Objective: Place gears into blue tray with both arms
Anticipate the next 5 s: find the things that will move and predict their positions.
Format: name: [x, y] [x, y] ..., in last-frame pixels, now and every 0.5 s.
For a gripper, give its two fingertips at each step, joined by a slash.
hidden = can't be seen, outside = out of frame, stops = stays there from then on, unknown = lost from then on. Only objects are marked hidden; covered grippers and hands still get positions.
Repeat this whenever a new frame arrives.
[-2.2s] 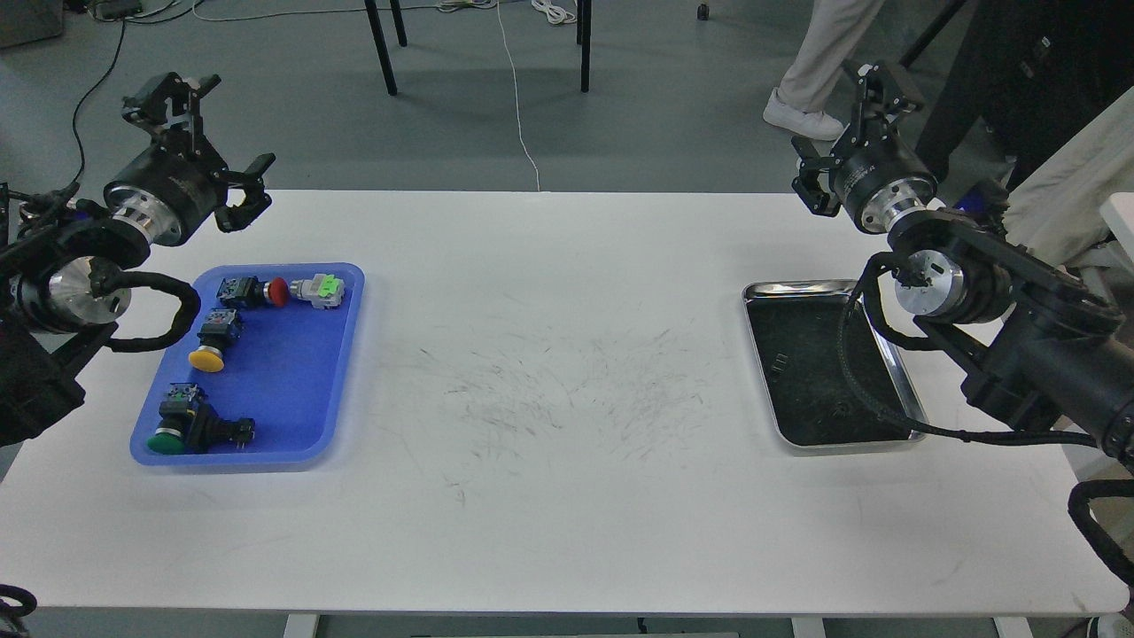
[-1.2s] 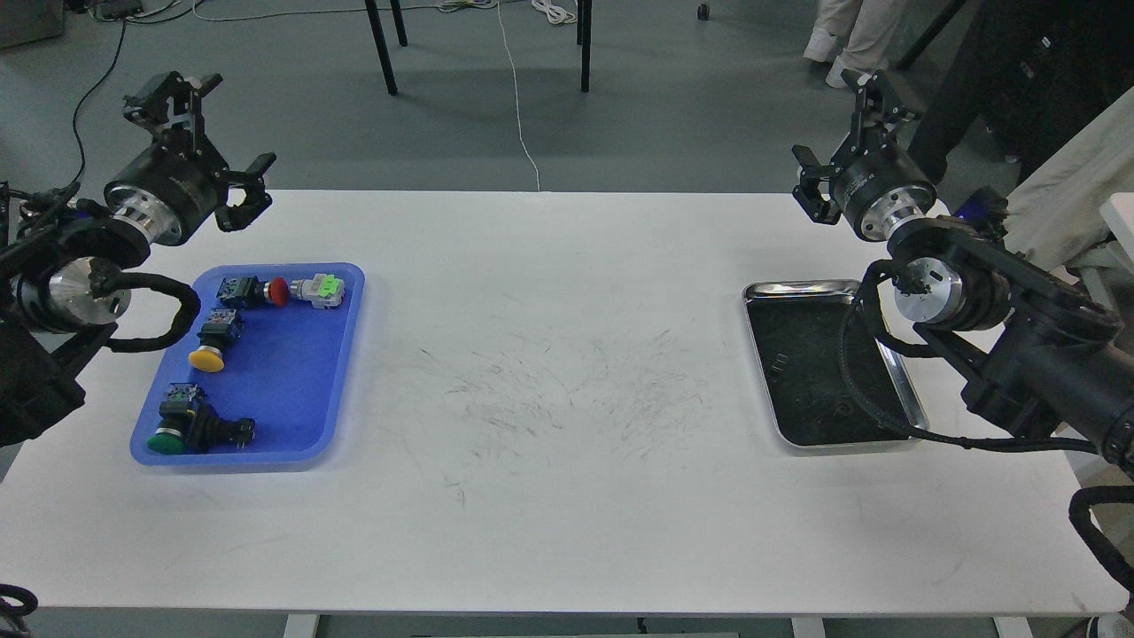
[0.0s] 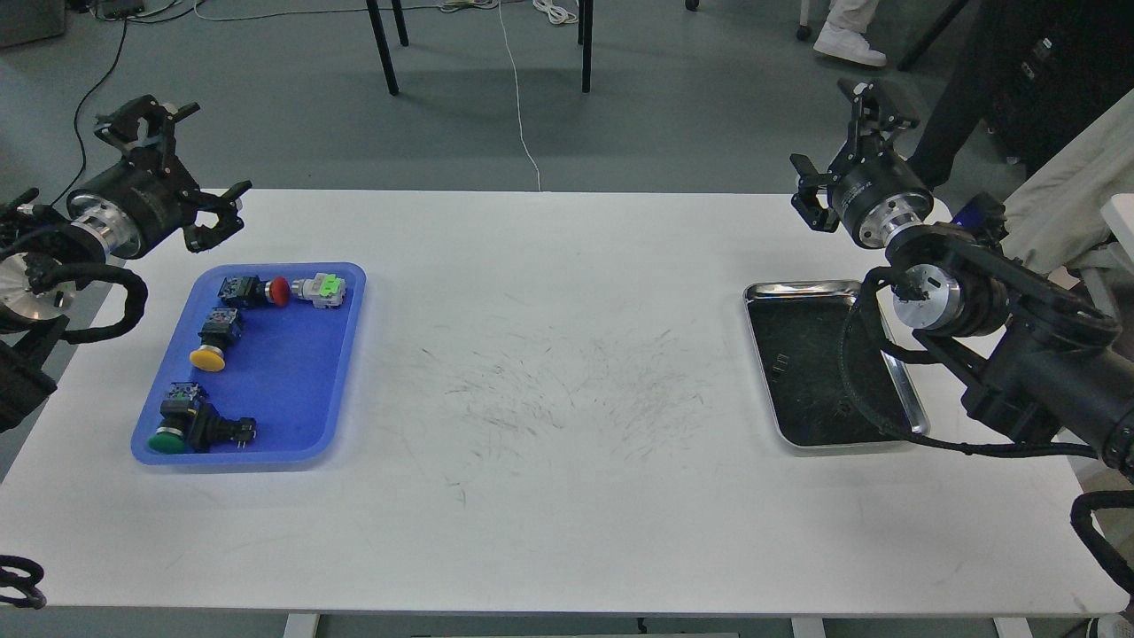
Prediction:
robot's left gripper: [197, 111]/[247, 181] [182, 103]/[233, 171] [154, 80]/[209, 148] [104, 63]/[172, 130] [181, 101]/[233, 167] [227, 95]/[277, 161] [245, 102]/[291, 168] [240, 89]/[288, 156] [261, 88]/[308, 154] [270, 87]/[315, 154] [271, 89]/[316, 155]
robot's right gripper: [847, 85]/[802, 153] [846, 86]/[801, 154] [845, 89]/[801, 157] [842, 98]/[799, 165] [844, 96]/[800, 163] [865, 79]/[818, 146] [879, 30]/[838, 105] [810, 67]/[830, 133] [772, 188]/[831, 194] [748, 305]/[801, 281] [753, 360]/[798, 330]

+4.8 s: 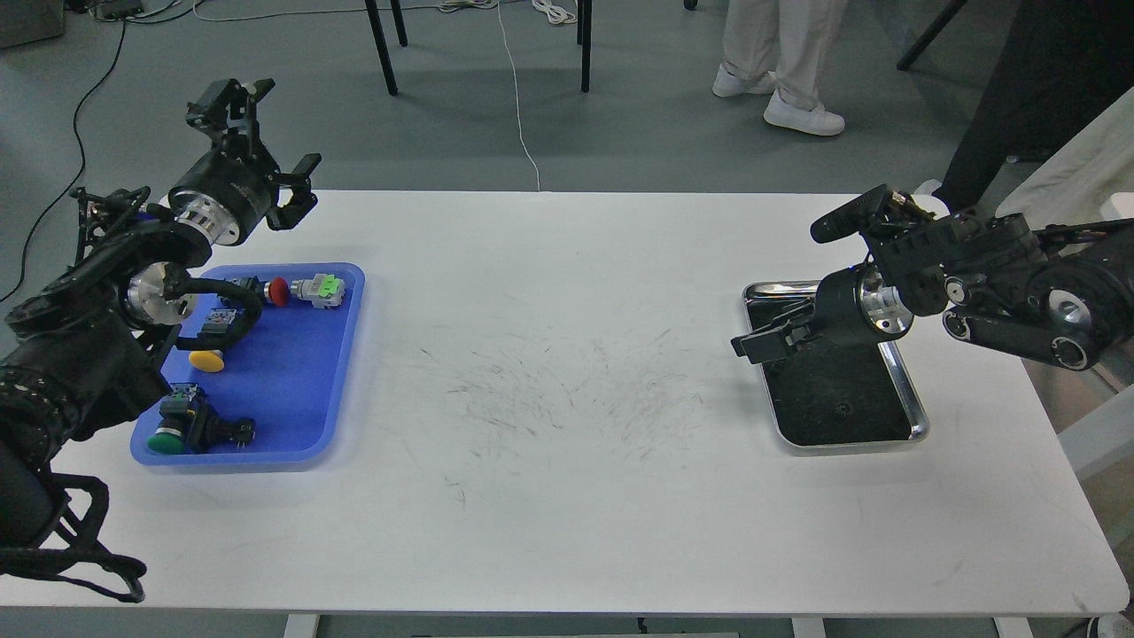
small black gear: [780, 363] [780, 363] [780, 363] [779, 364] [776, 369] [764, 341] [748, 306] [699, 261] [560, 239] [540, 301] [528, 357]
robot's left gripper: [271, 88]/[316, 154] [267, 89]/[313, 156] [263, 86]/[310, 152] [258, 83]/[306, 149] [255, 83]/[304, 149] [253, 84]/[301, 150] [251, 85]/[299, 151] [228, 78]/[277, 145] [181, 64]/[234, 133] [152, 50]/[209, 122] [132, 41]/[192, 114]
robot's right gripper: [743, 351]/[788, 323] [789, 367]/[834, 339] [776, 370]/[819, 343] [772, 374]/[807, 351] [778, 376]/[793, 366] [781, 362]/[785, 359] [777, 336]/[777, 335] [700, 256]/[700, 255] [531, 243]/[532, 242] [551, 301]/[551, 301] [526, 344]/[527, 344]

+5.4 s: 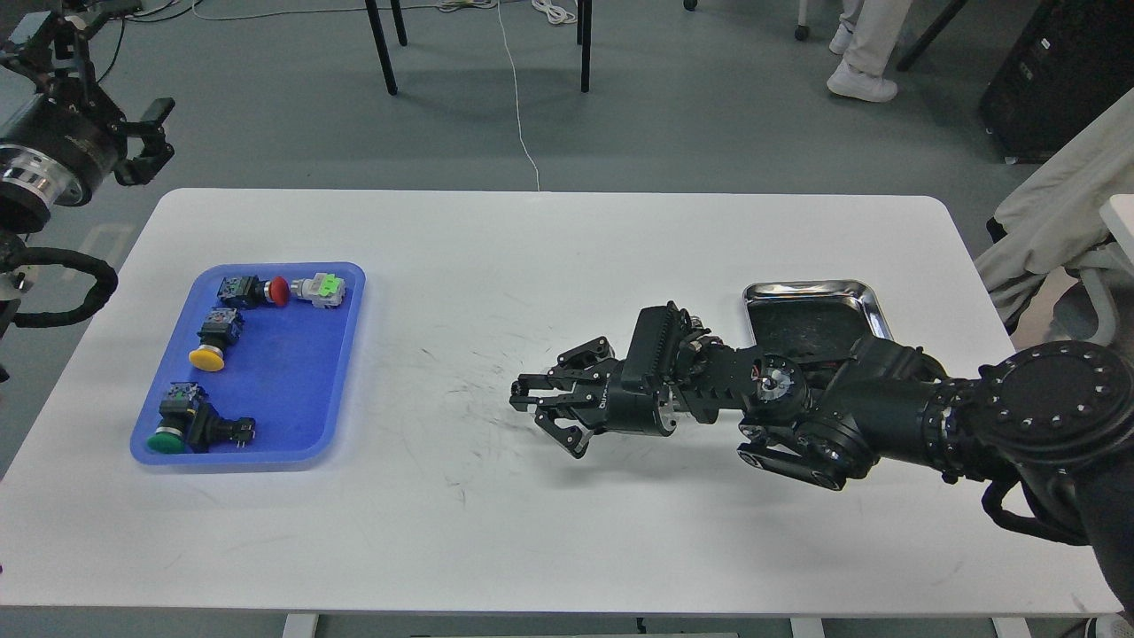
small black gear: [519, 401] [523, 411] [534, 415] [544, 418] stops
robot's left gripper: [104, 21]/[167, 98] [91, 18]/[156, 96] [91, 22]/[155, 99] [79, 15]/[147, 92] [118, 7]/[177, 84] [88, 63]/[159, 128] [130, 114]/[185, 180] [294, 35]/[282, 106] [434, 63]/[389, 93] [491, 177]/[440, 179] [532, 352]/[495, 301]
robot's right gripper: [522, 397]/[523, 396] [523, 423]/[529, 404] [520, 427]/[535, 388] [489, 279]/[520, 246] [491, 49]/[537, 52] outside/[602, 2] outside outside/[739, 14] outside/[836, 16] outside/[891, 26] outside/[892, 31]

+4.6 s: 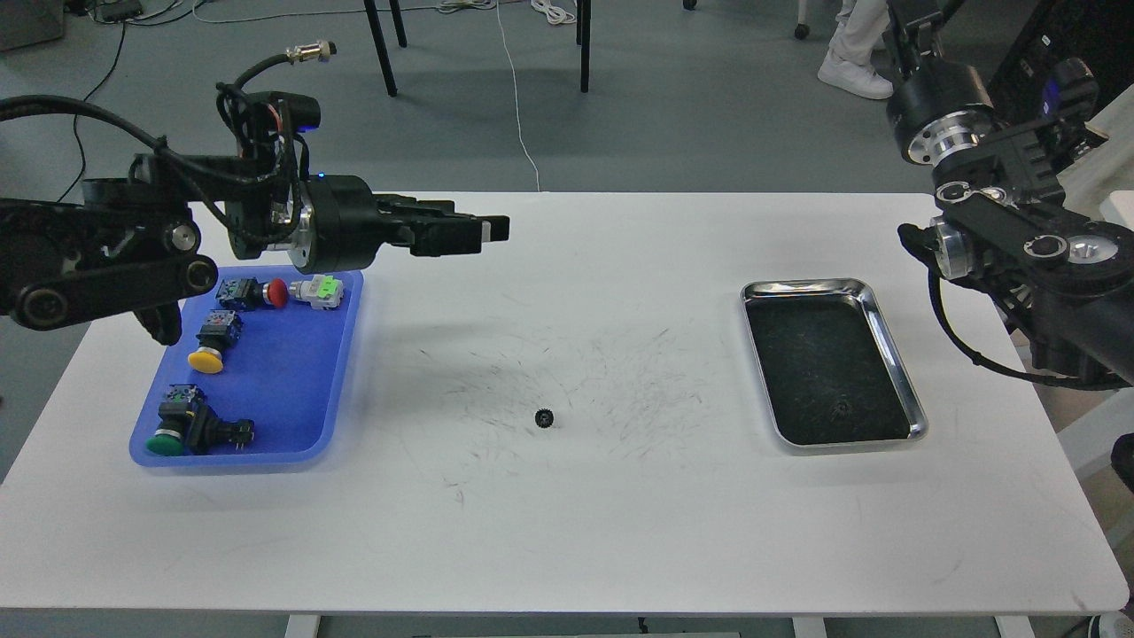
small black gear: [546, 418] [546, 418] [546, 418] [546, 418] [546, 418] [546, 418] [546, 418] [545, 418] [516, 397] [387, 287] hidden
robot's left gripper: [509, 231]/[459, 217] [546, 381]/[516, 326] [585, 422]/[561, 365] [588, 436]/[566, 389] [588, 438]/[568, 394] [581, 432]/[565, 397] [573, 429]/[561, 404] [557, 425]/[551, 412] [532, 417]/[530, 413] [409, 282]/[406, 279] [243, 319]/[238, 317]
robot's right gripper: outside/[893, 29] outside/[900, 27] outside/[930, 20] outside/[943, 26] [957, 8]/[947, 73] [965, 23]/[950, 88] [963, 25]/[948, 90] [962, 28]/[948, 92] [961, 36]/[947, 100] [959, 38]/[945, 101] [950, 37]/[936, 100]

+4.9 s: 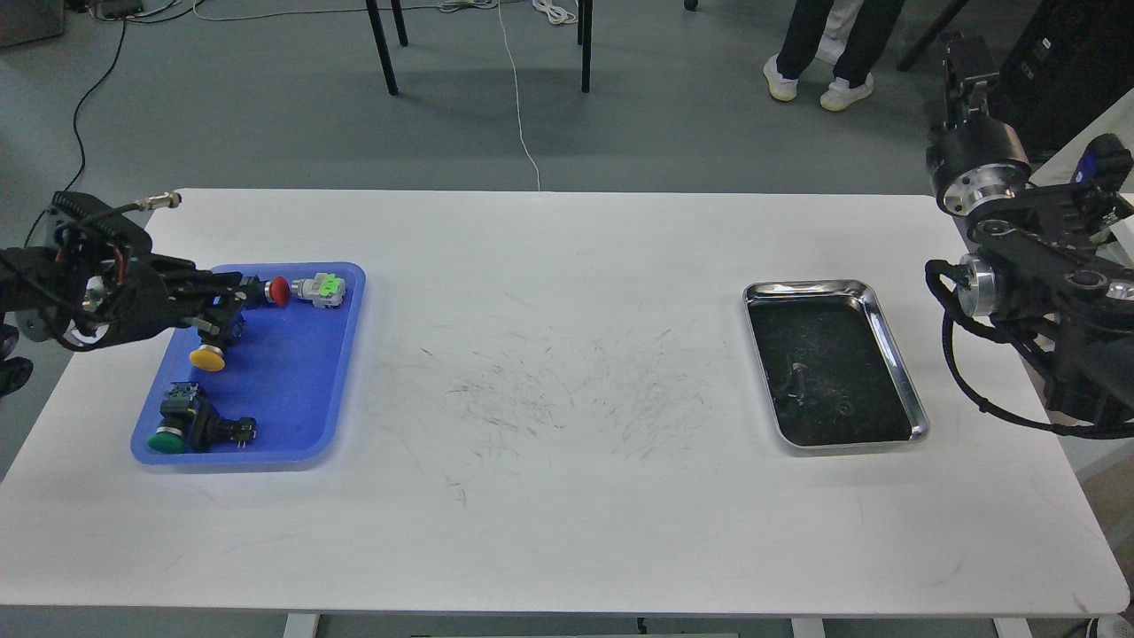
small black gear: hidden [259, 342] [273, 336] [292, 334] stops
robot's left gripper: [247, 296]/[242, 293] [257, 333]/[253, 331] [275, 331]/[270, 328] [303, 331]/[296, 327] [300, 330]/[286, 323] [290, 323]/[271, 314] [241, 208]/[202, 203] outside/[135, 16] outside/[215, 65] [200, 25]/[247, 105] [197, 28]/[257, 102]
robot's right gripper: [950, 37]/[936, 100] [949, 38]/[935, 101] [947, 41]/[934, 103] [947, 43]/[934, 105] [947, 47]/[934, 109] [946, 48]/[934, 110] [951, 45]/[938, 108] [962, 35]/[948, 99] [992, 27]/[977, 96] [1042, 3]/[1021, 78] outside/[985, 74]

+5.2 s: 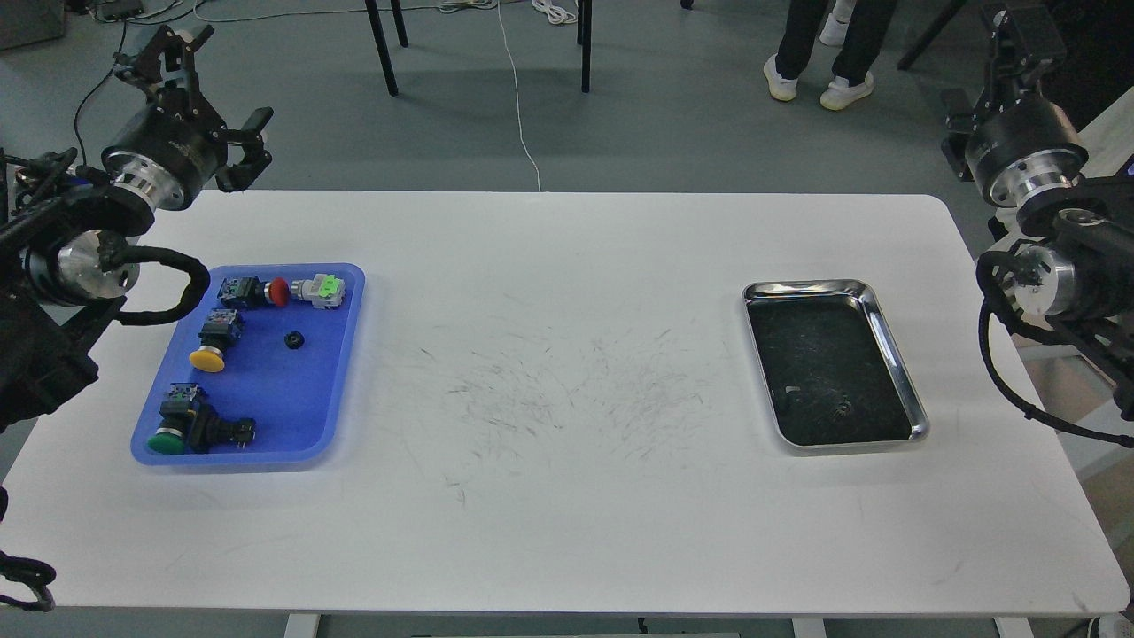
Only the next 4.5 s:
robot's left gripper: [210, 33]/[269, 106] [191, 20]/[253, 93] [192, 24]/[253, 97] [192, 35]/[247, 108] [229, 66]/[273, 137] [176, 51]/[227, 122] [257, 93]/[284, 164] [269, 82]/[298, 153] [262, 71]/[305, 140] [265, 85]/[318, 150]
robot's right gripper: [1004, 3]/[966, 82] [961, 24]/[923, 99] [958, 26]/[919, 101] [958, 41]/[928, 116] [934, 87]/[944, 156] [921, 69]/[927, 139] [829, 202]/[874, 235] [845, 346]/[901, 325] [845, 400]/[891, 363] [854, 405]/[891, 363]

